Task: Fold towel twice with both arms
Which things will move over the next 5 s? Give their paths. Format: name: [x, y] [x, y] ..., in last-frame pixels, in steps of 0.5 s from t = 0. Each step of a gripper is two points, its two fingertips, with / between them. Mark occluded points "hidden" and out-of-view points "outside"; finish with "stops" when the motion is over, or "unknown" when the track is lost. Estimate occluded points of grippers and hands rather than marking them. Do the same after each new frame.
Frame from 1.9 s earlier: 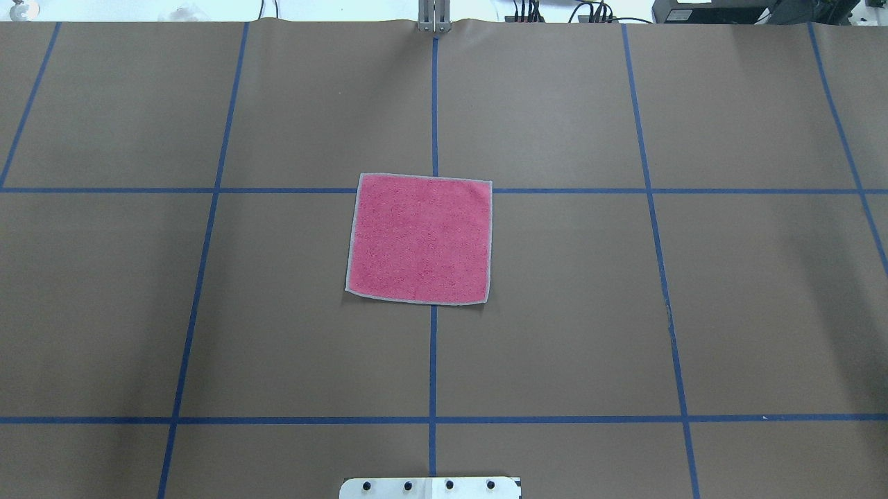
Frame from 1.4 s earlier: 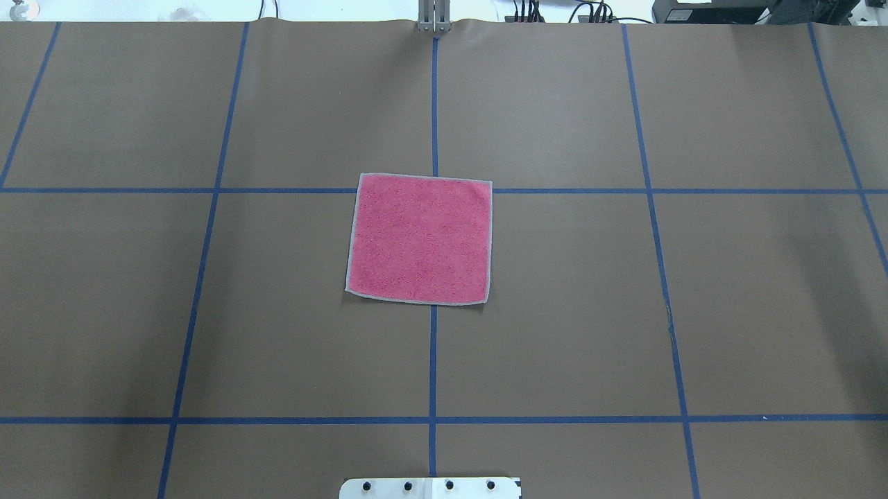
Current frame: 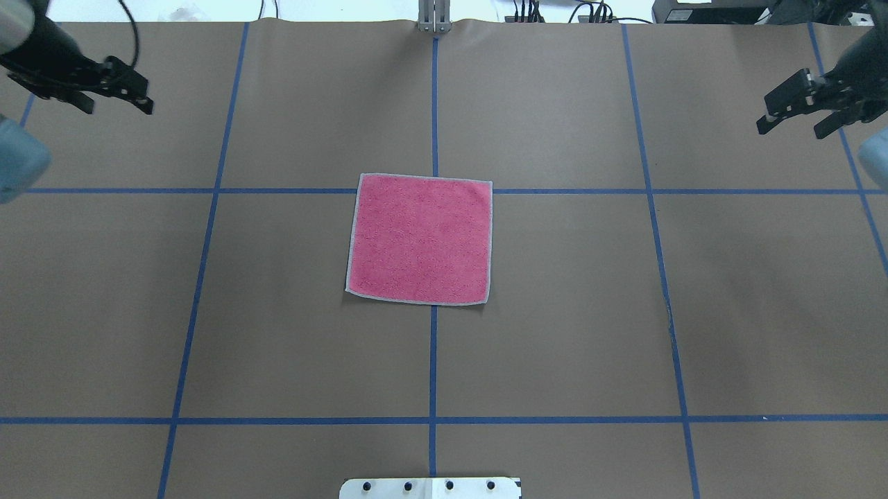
robot's left gripper: [92, 110]/[147, 111] [237, 172]/[285, 155] [291, 220]/[336, 196] [326, 256]/[370, 231] [333, 269]/[374, 247] [341, 278]/[374, 262] [346, 283]/[371, 271] [357, 281]/[365, 277] stops
robot's right gripper: [763, 132]/[817, 136] [684, 141]/[732, 153] [587, 174]/[634, 193] [524, 223]/[569, 243] [501, 248]/[546, 268] [496, 258]/[541, 277] [494, 261]/[539, 280] [490, 266]/[536, 285] [478, 283]/[524, 299] [466, 291]/[511, 306] [460, 295]/[497, 307]

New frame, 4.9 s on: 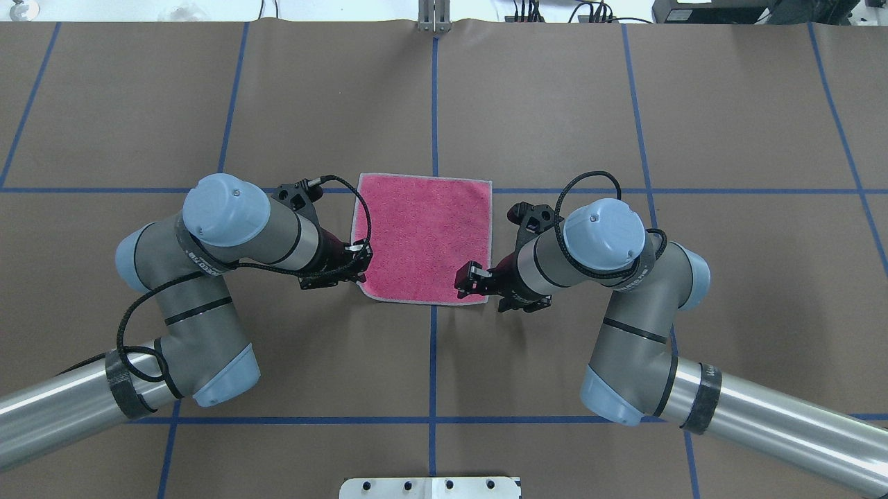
pink and grey towel: [422, 238] [422, 238] [422, 238] [422, 237] [422, 220] [422, 211] [421, 208] stops
robot's left gripper: [363, 278]/[363, 278] [363, 278]/[363, 278] [363, 278]/[363, 278] [367, 268]/[367, 268] [361, 222]/[361, 222] [364, 210]/[364, 210] [358, 206]/[358, 206] [351, 202]/[352, 202] [357, 200]/[357, 199] stops
robot's right gripper: [460, 294]/[500, 307] [472, 300]/[484, 304] [476, 300]/[482, 302] [472, 288]/[472, 288] [474, 258]/[474, 258] [471, 213]/[471, 213] [478, 199]/[478, 199] [481, 193]/[481, 194] [481, 189]/[482, 189] stops

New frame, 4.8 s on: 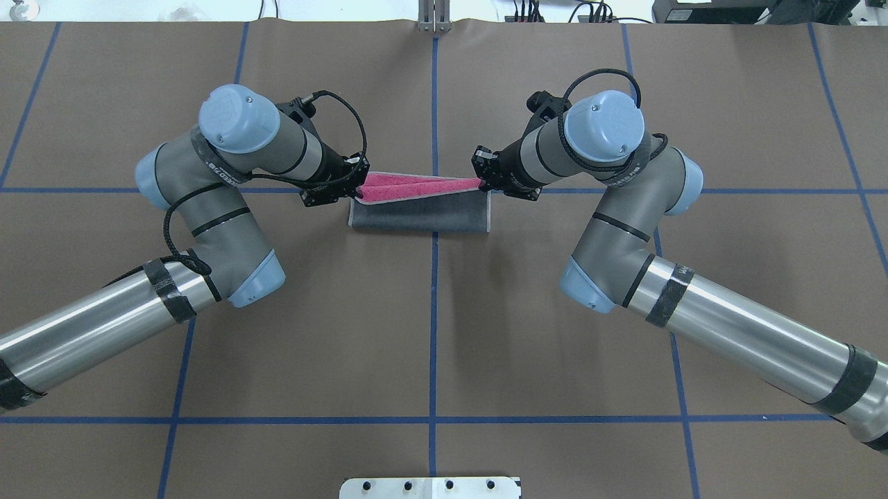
robot's left gripper: [359, 195]/[359, 195] [359, 195]/[359, 195] [345, 197]/[373, 179] [342, 192]/[381, 163] [350, 204]/[388, 176] [359, 209]/[397, 181] [371, 202]/[409, 174] [385, 189]/[423, 161] [386, 171]/[423, 142] [381, 116]/[419, 82] [378, 97]/[417, 61]
robot's right gripper: [483, 187]/[484, 187] [485, 186]/[486, 187] [473, 174]/[501, 192] [474, 159]/[514, 184] [502, 137]/[543, 163] [522, 129]/[563, 154] [531, 124]/[572, 149] [545, 119]/[585, 145] [555, 114]/[595, 140] [554, 107]/[595, 134] [508, 148]/[551, 172]

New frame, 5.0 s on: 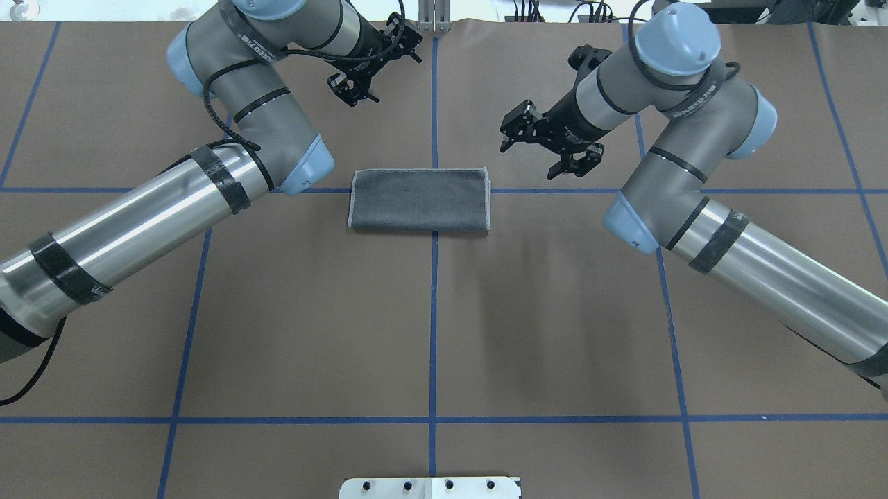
pink and grey towel: [419, 201] [419, 201] [419, 201] [419, 201] [418, 201] [418, 203] [427, 223] [413, 268] [394, 298] [388, 305] [388, 305]
robot's left gripper: [378, 97]/[417, 61] [377, 96]/[416, 60] [376, 97]/[414, 61] [374, 99]/[411, 64] [369, 103]/[407, 68] [367, 104]/[404, 69] [363, 105]/[401, 72] [355, 106]/[393, 74] [348, 110]/[386, 79] [341, 111]/[379, 80] [307, 121]/[344, 90]
robot's right gripper: [503, 152]/[547, 176] [465, 201]/[510, 220] [461, 219]/[502, 236] [465, 219]/[498, 232] [480, 221]/[482, 222] [479, 222]/[480, 222] [460, 272]/[461, 273] [402, 330]/[402, 330] [365, 343]/[367, 343] [343, 310]/[384, 326] [419, 237]/[471, 264]

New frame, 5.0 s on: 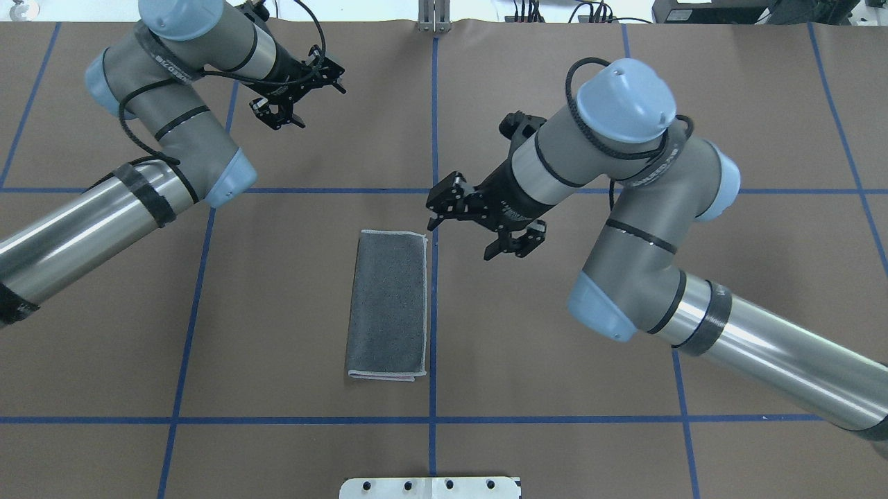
pink and grey towel: [388, 305] [388, 305] [388, 305] [388, 305] [388, 305] [388, 305] [390, 301] [394, 293] [384, 266] [376, 245] [376, 236]
robot's left gripper: [304, 124]/[341, 93] [288, 179]/[326, 145] [303, 278]/[341, 244] [331, 349]/[371, 319] [340, 375]/[380, 348] [356, 369]/[375, 357] [376, 364]/[377, 363] [405, 335]/[406, 335] [380, 261]/[381, 261] [359, 229]/[360, 228] [366, 219]/[367, 218]
robot's right gripper: [429, 231]/[480, 257] [516, 175]/[563, 196] [544, 151]/[591, 170] [548, 146]/[595, 166] [548, 145]/[595, 165] [549, 146]/[595, 166] [551, 148]/[597, 168] stops

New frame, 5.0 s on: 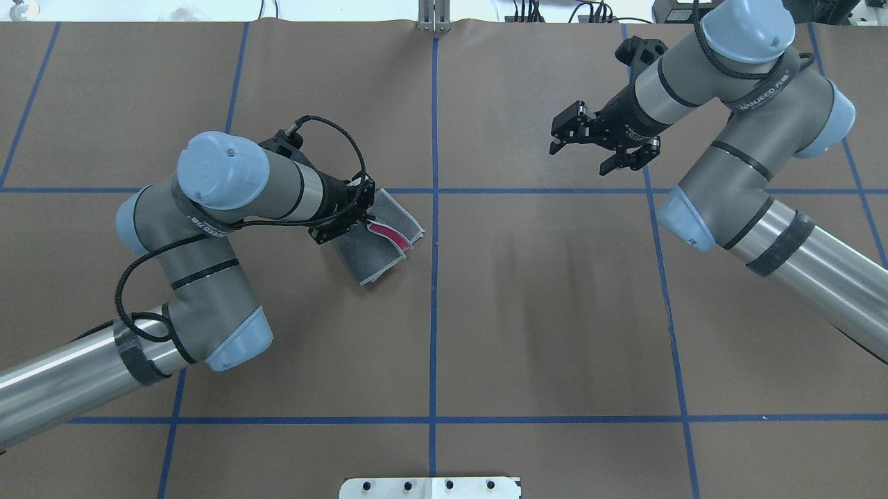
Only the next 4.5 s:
pink and grey towel: [376, 236] [379, 231] [370, 219] [365, 212] stops
robot's left gripper: [370, 217]/[371, 216] [388, 203]/[389, 202] [367, 192]/[367, 191] [356, 181]/[356, 180] [338, 182]/[363, 148] [342, 179]/[370, 139] [353, 176]/[381, 137] [339, 159]/[365, 121] [279, 96]/[313, 59] [127, 51]/[175, 32]
robot's right gripper: [553, 153]/[599, 172] [553, 154]/[598, 172] [552, 155]/[598, 174] [552, 160]/[597, 178] [553, 162]/[599, 180] [554, 162]/[599, 180] [556, 160]/[601, 178] [557, 157]/[602, 175] [589, 126]/[634, 144] [692, 100]/[743, 101]

